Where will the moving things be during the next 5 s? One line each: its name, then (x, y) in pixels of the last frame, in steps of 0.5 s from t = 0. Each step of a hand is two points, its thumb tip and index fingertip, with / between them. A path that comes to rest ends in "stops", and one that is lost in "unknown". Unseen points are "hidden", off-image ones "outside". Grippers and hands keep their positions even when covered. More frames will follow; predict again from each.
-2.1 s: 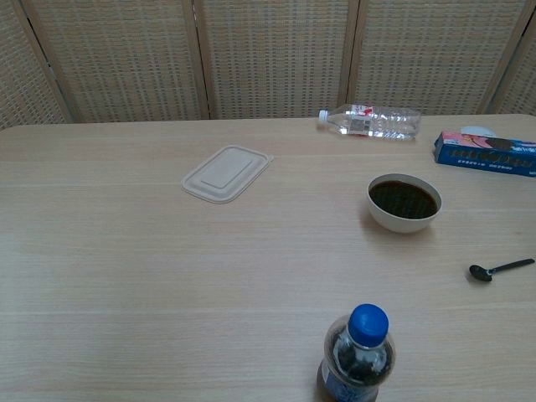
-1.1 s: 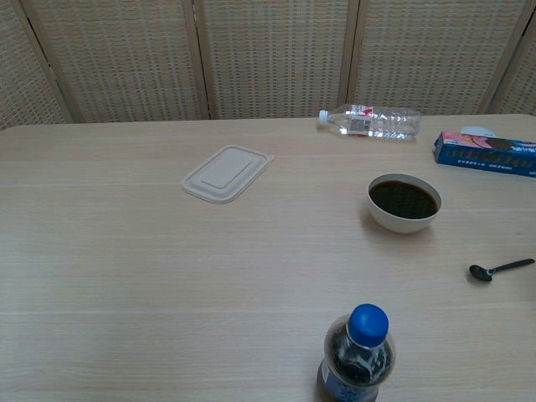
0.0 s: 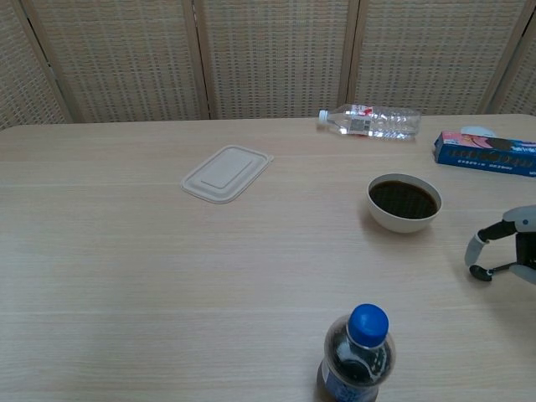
black plastic spoon: (498, 270) (499, 268) (496, 260) (515, 249) (516, 247) (517, 247) (513, 251) (509, 257) (516, 261) stops
right robot hand: (510, 268)/(468, 265) (511, 276)/(471, 274) (517, 280)/(479, 277) (534, 276)/(511, 270) (534, 268)/(513, 261) (534, 269)/(517, 262) outside outside outside (532, 241)/(527, 220) (516, 230)/(499, 209)

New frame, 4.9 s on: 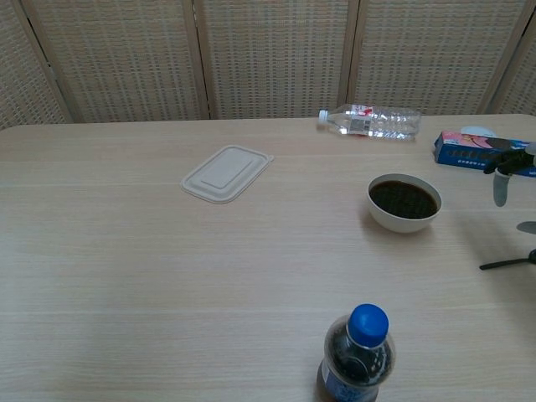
right robot hand: (518, 227)/(500, 205) (510, 237)/(498, 218) (506, 246)/(497, 229) (502, 254)/(496, 239) (498, 263)/(493, 249) (496, 267)/(491, 254) (493, 262)/(487, 251) (495, 265)/(488, 255) (494, 269)/(488, 261) (492, 269)/(487, 263) (492, 263)/(490, 261)

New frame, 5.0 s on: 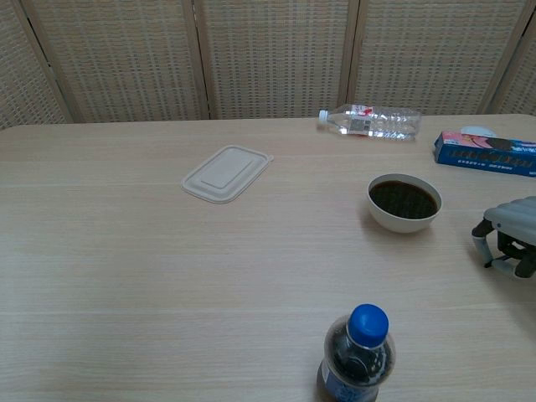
black plastic spoon: (513, 255) (514, 255) (486, 209) (432, 175) (399, 168) (390, 177) (388, 182) (385, 192) (405, 183) (399, 193) (412, 188)
right robot hand: (492, 263)/(490, 261) (494, 260)/(491, 260) (466, 202)/(461, 203) (415, 154)/(410, 156) (384, 146)/(380, 148) (376, 158)/(373, 159) (374, 164)/(370, 166) (370, 176)/(367, 178) (389, 167)/(386, 168) (384, 177)/(381, 179) (397, 175)/(394, 177)

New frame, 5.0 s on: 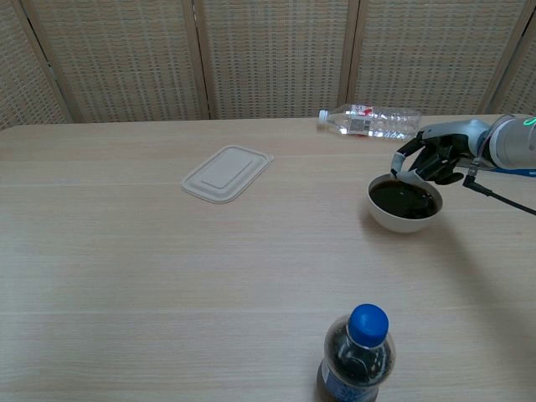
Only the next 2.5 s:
black plastic spoon: (412, 188) (394, 185) (393, 194) (394, 209) stops
right robot hand: (397, 175)/(394, 177) (379, 171)/(375, 173) (378, 180)/(374, 183) (389, 198)/(369, 162) (425, 154)/(412, 119) (525, 156)/(513, 107)

